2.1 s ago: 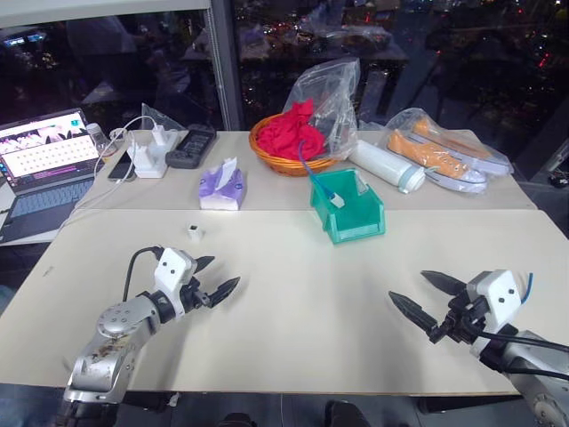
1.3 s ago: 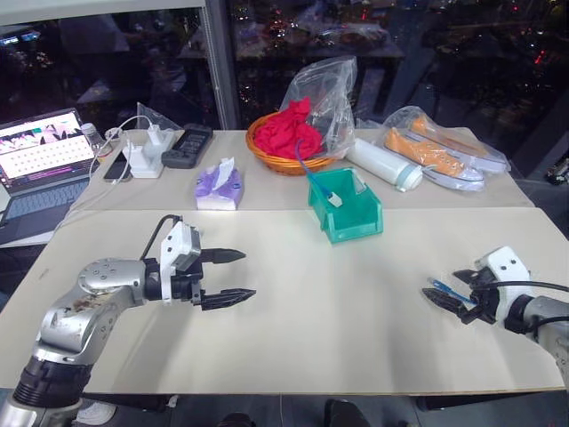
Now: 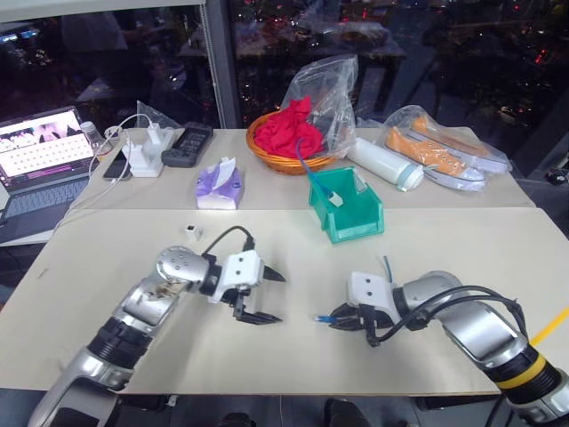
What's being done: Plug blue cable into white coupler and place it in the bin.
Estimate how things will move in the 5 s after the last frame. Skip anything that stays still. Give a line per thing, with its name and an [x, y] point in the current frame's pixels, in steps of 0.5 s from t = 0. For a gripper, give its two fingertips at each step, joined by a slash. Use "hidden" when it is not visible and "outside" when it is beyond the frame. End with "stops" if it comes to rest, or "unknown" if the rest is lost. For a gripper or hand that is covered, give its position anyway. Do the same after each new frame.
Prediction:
blue network cable: [366, 301] [366, 301] [368, 299] [378, 290] [391, 274] [391, 274] [392, 270] [397, 257] [410, 202] [371, 188] [343, 195]
left gripper: [286, 281]/[283, 320] [309, 296]/[309, 335] [323, 305]/[326, 330] [336, 306]/[338, 312] [349, 291]/[351, 297] [349, 292]/[352, 298] [348, 282]/[354, 295] [270, 242]/[294, 262] [188, 255]/[219, 263] [186, 245]/[216, 250] [196, 234]/[222, 238]
right gripper: [328, 326]/[331, 316] [327, 306]/[337, 268] [338, 304]/[355, 272] [347, 298]/[365, 282] [350, 278]/[353, 273] [350, 283]/[346, 270] [357, 282]/[357, 278] [360, 269]/[361, 264] [369, 230]/[370, 224] [350, 243]/[353, 237] [339, 257]/[343, 252]

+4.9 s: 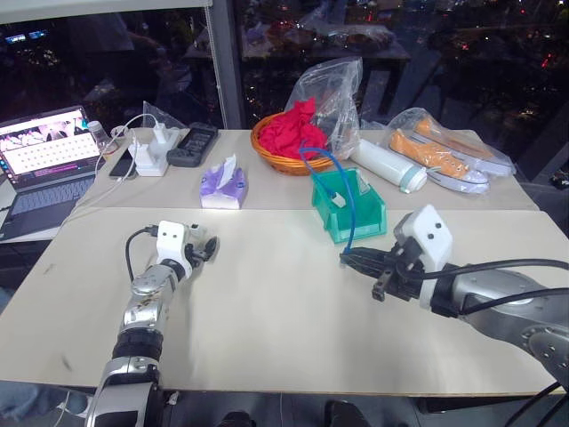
blue network cable: [342, 194] [344, 200] [373, 230] [355, 249] [359, 255] [364, 252] [363, 245] [362, 249] [361, 252] [374, 231] [373, 144]
white cable coupler: [196, 233] [243, 241] [315, 295] [325, 302] [326, 303] [334, 301] [342, 300] [342, 303] [341, 306] [355, 286] [363, 206]
left gripper: [186, 233]/[216, 237] [238, 239]/[247, 246] [310, 293]/[317, 303] [319, 299]/[326, 311] [321, 301]/[329, 312] [328, 299]/[338, 310] [336, 297]/[347, 308] [336, 300]/[346, 312] [335, 303]/[346, 315] [308, 293]/[326, 319] [277, 266]/[299, 286]
right gripper: [340, 256]/[343, 251] [339, 262]/[343, 258] [340, 270]/[344, 265] [327, 283]/[332, 278] [331, 287]/[335, 283] [339, 286]/[344, 282] [345, 286]/[350, 281] [344, 290]/[350, 285] [344, 294]/[349, 288] [355, 272]/[360, 266] [363, 187]/[372, 180]

